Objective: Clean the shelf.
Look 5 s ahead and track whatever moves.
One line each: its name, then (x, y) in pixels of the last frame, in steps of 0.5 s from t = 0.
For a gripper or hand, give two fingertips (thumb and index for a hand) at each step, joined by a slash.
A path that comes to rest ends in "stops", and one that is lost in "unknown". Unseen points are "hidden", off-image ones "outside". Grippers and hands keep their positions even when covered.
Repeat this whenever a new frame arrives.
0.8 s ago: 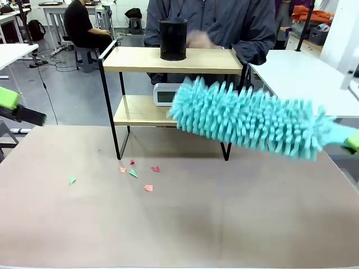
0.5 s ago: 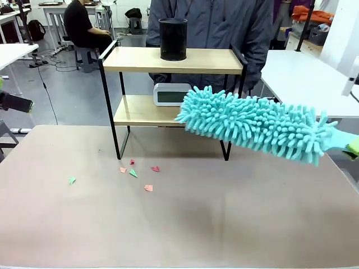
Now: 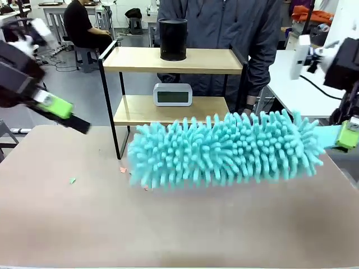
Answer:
turquoise microfiber duster: (241, 149) (233, 189) (224, 177) (215, 164) (206, 152) (204, 154) (202, 156) (191, 150) (152, 129) (55, 63) (12, 39)
hand on the right: (240, 119)/(240, 129) (241, 127)/(242, 136) (239, 122)/(240, 132) (237, 118)/(238, 127) (236, 113)/(236, 123) (236, 115)/(235, 125) (236, 117)/(235, 127) (236, 117)/(234, 127) (234, 117)/(233, 127) (232, 119)/(232, 129) (232, 119)/(232, 129)
robot's left gripper: (70, 115)/(90, 129) (112, 138)/(127, 152) (128, 166)/(143, 176) (142, 163)/(156, 175) (156, 176)/(158, 178) (155, 175)/(159, 178) (156, 177)/(158, 178) (147, 179)/(150, 180) (110, 153)/(113, 155) (31, 86)/(35, 91) outside
robot's right gripper: (338, 151)/(342, 147) (326, 163)/(330, 161) (316, 144)/(321, 142) (291, 138)/(295, 136) (288, 141)/(291, 138) (287, 141)/(290, 138) (281, 142)/(299, 125) (284, 117)/(310, 92) (319, 82)/(355, 48) (327, 95)/(351, 64) (310, 110)/(323, 80)

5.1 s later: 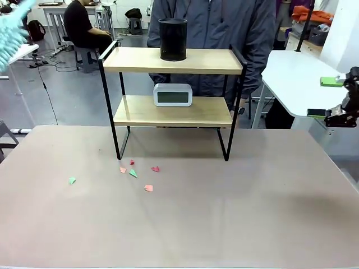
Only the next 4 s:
turquoise microfiber duster: (7, 36) (24, 87) (27, 98) (27, 97) (30, 94) (76, 24) (168, 27) (166, 27) (164, 27)
hand on the left: outside (90, 90)/(90, 100) (55, 61)/(60, 76) (60, 72)/(61, 77) (63, 68)/(63, 75) (105, 38)/(108, 45) (164, 72)/(169, 78) (166, 72)/(171, 78) (167, 72)/(173, 77)
hand on the right: (232, 119)/(232, 129) (231, 119)/(232, 129) (229, 116)/(229, 126) (227, 115)/(227, 125) (226, 115)/(225, 125) (224, 114)/(223, 124) outside outside outside
robot's left gripper: outside (12, 102)/(14, 108) (13, 103)/(15, 109) (9, 97)/(16, 115) (2, 93)/(11, 116) outside (49, 102)/(61, 138) (69, 109)/(77, 143) (62, 107)/(72, 141)
robot's right gripper: (307, 112)/(318, 83) (307, 112)/(319, 82) (307, 112)/(318, 82) (307, 112)/(318, 82) (307, 112)/(318, 82) (307, 112)/(318, 82) (272, 119)/(278, 90) (260, 123)/(263, 95) (263, 121)/(268, 93)

